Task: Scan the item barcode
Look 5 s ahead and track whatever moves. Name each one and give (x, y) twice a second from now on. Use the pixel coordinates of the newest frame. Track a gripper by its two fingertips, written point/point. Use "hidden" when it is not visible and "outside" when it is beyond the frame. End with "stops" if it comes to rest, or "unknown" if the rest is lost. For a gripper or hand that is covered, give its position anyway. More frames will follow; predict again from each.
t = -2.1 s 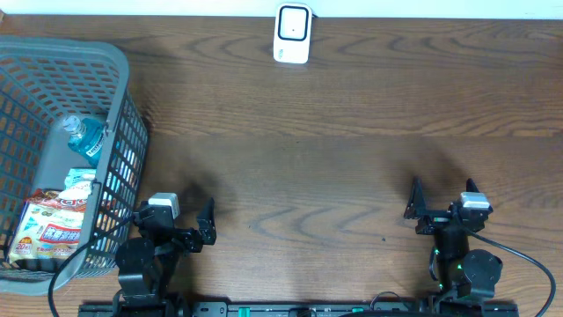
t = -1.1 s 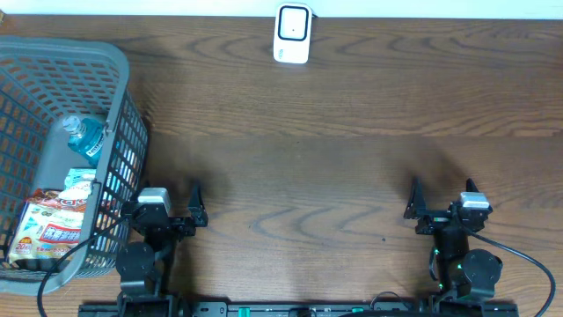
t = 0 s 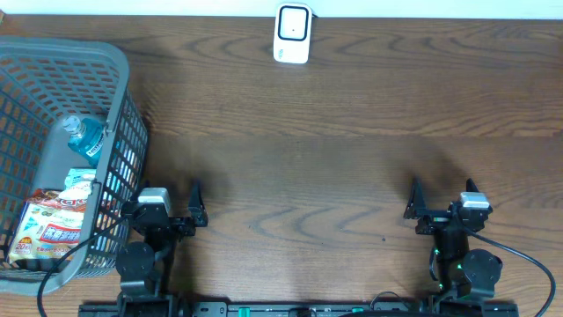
robot's left gripper: (150, 181)/(196, 181) (150, 181)/(196, 181) (150, 181)/(196, 181) (150, 181)/(196, 181) (176, 173)/(219, 186) (173, 163)/(220, 189) (128, 92)/(183, 95) (70, 82)/(125, 57) (25, 143)/(35, 88) (55, 149)/(46, 98) (83, 145)/(60, 105)

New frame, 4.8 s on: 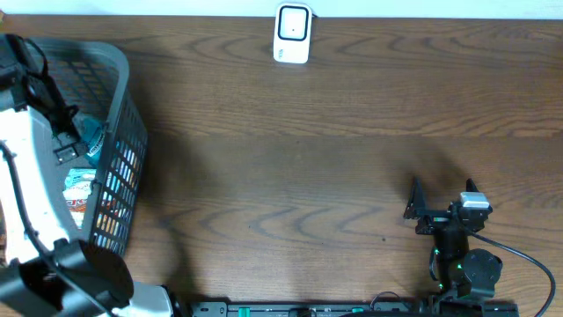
teal mouthwash bottle: (90, 141) (90, 141) (81, 132) (75, 133) (75, 160) (75, 173) (75, 173) (73, 173) (75, 171) (61, 135) (63, 107)
robot's left gripper: (71, 150)/(47, 105) (96, 141)/(80, 116) (89, 137)/(84, 123) (56, 137)/(51, 120) (48, 154)/(46, 140) (65, 180)/(66, 143) (82, 194)/(89, 168) (81, 197)/(88, 166) (82, 191)/(86, 170) (51, 154)/(56, 127) (43, 118)/(46, 79)

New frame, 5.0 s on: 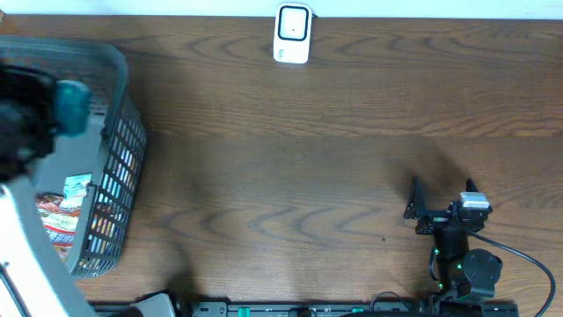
teal mouthwash bottle: (63, 107) (230, 123) (307, 153) (314, 157) (307, 155) stops
robot's left gripper: (43, 118)/(46, 79) (216, 121)/(246, 104) (290, 158)/(316, 158) (300, 161)/(325, 160) (288, 148)/(330, 150) (103, 84)/(154, 50) (39, 193)/(55, 144) (72, 248)/(83, 206) (51, 277)/(51, 235) (66, 284)/(61, 245) (65, 260)/(63, 255)

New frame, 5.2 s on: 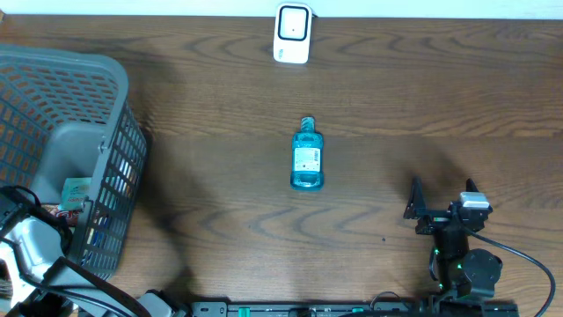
yellow snack bag: (53, 239) (51, 231) (41, 179) (29, 123) (127, 81) (264, 62) (263, 98) (262, 134) (261, 150) (259, 154) (258, 157)
mint green wipes packet: (85, 193) (87, 185) (91, 176) stops
red candy bar: (67, 215) (72, 203) stops
robot's left gripper: (65, 258)/(65, 255) (87, 243)/(86, 240) (45, 198)/(44, 194) (7, 157)/(6, 154) (114, 53)/(114, 51) (277, 80)/(279, 78) (268, 127)/(270, 126) (255, 140)/(257, 139) (241, 176)/(272, 158) (200, 87)/(237, 57) (56, 98)/(89, 49)

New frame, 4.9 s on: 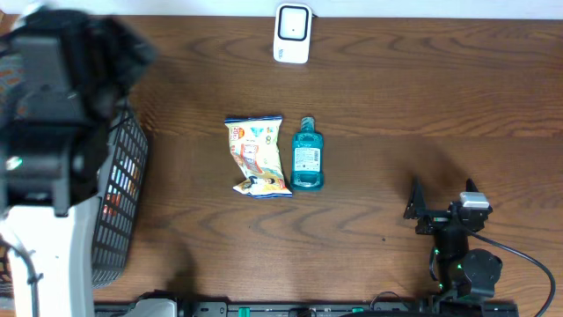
mint green wipes packet: (91, 175) (91, 175) (91, 175) (91, 175) (91, 175) (158, 164) (268, 146) (351, 155) (352, 165) stops
red candy bar: (76, 203) (76, 203) (76, 203) (76, 203) (76, 203) (76, 203) (76, 203) (76, 203) (76, 204) (76, 205) (31, 134)
robot's left gripper: (88, 76)/(123, 32) (17, 182)/(29, 134) (67, 188)/(78, 155) (90, 190)/(101, 161) (96, 184)/(103, 168) (51, 161)/(55, 142) (160, 85)/(172, 68) (344, 161)/(362, 159) (99, 82)/(151, 47) (82, 232)/(90, 192) (18, 133)/(18, 131)

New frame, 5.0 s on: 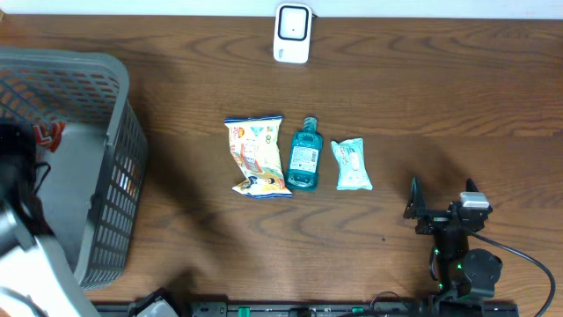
red candy bar: (31, 134) (311, 134) (327, 160) stops
small orange packet: (123, 178) (123, 178) (123, 178) (123, 178) (123, 178) (123, 178) (123, 181) (123, 185) (119, 179) (111, 138) (154, 95)
robot's left gripper: (18, 133)/(18, 131) (309, 138)/(310, 138) (313, 171)/(341, 168) (237, 97)/(288, 89) outside/(28, 116) (89, 185)/(117, 154) (118, 186)/(145, 162) (116, 187)/(134, 173) (115, 181)/(120, 177) (52, 126)/(55, 123) (142, 92)/(145, 90)

